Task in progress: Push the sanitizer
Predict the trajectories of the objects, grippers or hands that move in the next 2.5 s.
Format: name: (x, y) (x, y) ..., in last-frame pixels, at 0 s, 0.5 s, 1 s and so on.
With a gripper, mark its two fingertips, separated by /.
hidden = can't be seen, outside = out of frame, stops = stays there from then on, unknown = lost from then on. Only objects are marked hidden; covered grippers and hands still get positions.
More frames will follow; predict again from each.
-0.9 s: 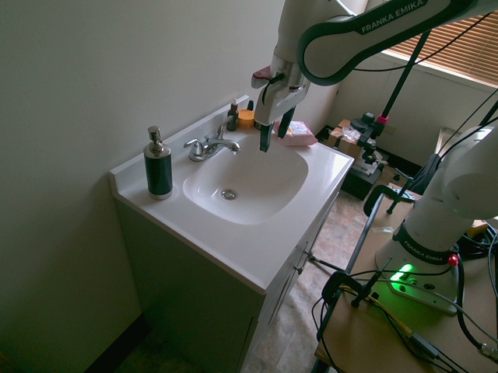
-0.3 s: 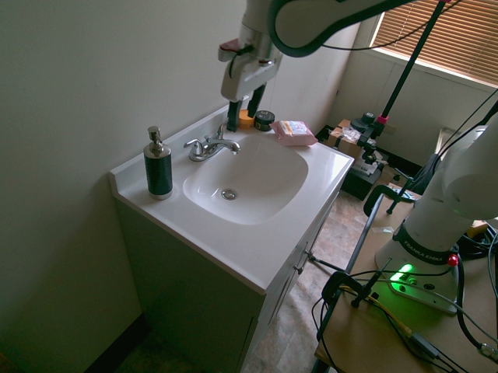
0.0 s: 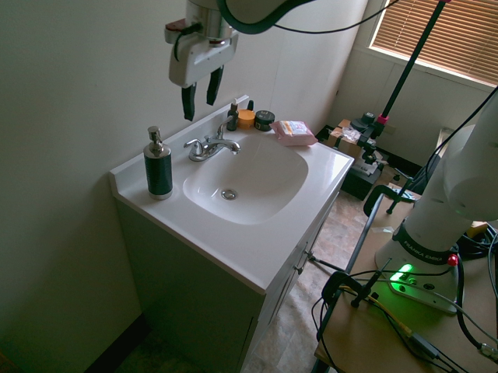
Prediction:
robot gripper: (189, 120)/(210, 104) (156, 114)/(173, 101) (150, 122)/(160, 115) (153, 129)/(160, 124) stops

